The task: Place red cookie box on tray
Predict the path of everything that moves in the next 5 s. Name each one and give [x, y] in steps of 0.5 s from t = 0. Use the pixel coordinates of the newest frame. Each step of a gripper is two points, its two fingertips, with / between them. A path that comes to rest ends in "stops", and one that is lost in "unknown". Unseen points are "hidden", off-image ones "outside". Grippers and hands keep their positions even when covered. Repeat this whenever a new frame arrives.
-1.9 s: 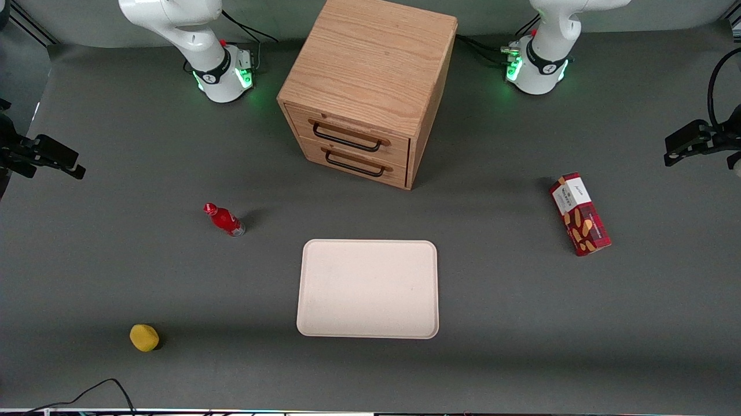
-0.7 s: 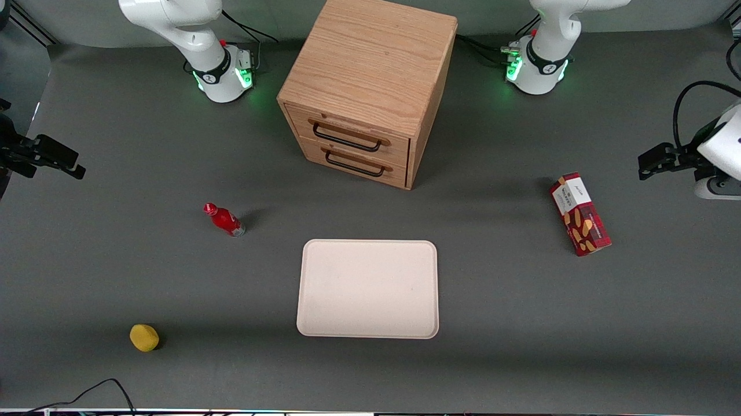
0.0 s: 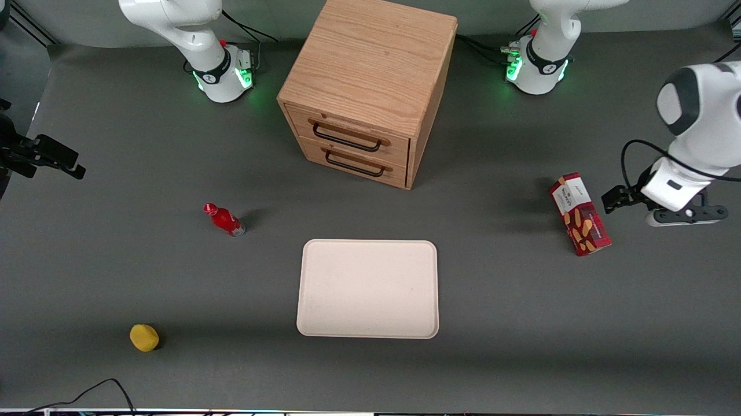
red cookie box: [580, 214] [580, 214] [580, 214] [580, 214] [593, 206] [620, 184] [626, 159] [569, 162] [497, 198] [449, 236] [427, 252]
gripper: [608, 210]/[648, 207] [589, 220]/[623, 214] [574, 222]/[604, 216] [575, 220]/[594, 216] [586, 215]/[597, 212] [620, 195]/[635, 192] [625, 167]/[642, 164] [563, 174]/[579, 169] [490, 208]/[504, 202] [446, 247]/[459, 241] [414, 255]/[427, 251]

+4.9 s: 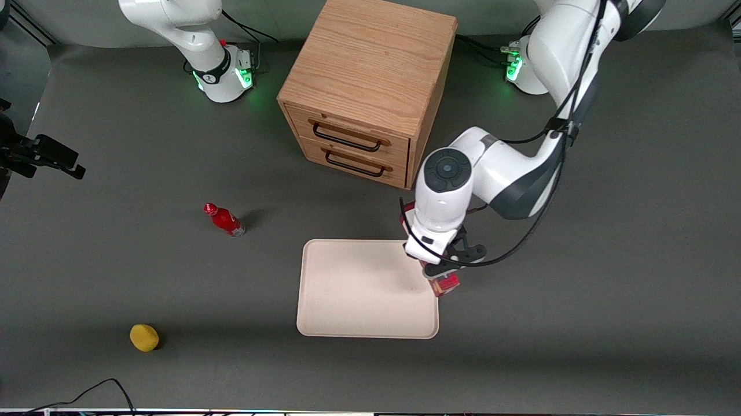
red cookie box: [430, 250] [419, 258] [415, 268] [416, 274] stops
gripper: [425, 257]/[437, 252] [405, 257]/[418, 254] [410, 273]/[422, 271] [409, 279]/[421, 277] [410, 283]/[422, 282] [404, 287]/[435, 283] [406, 289]/[439, 285] [430, 275]/[467, 270] [478, 244]/[522, 241] [557, 223]/[608, 219] [646, 194]/[704, 189]

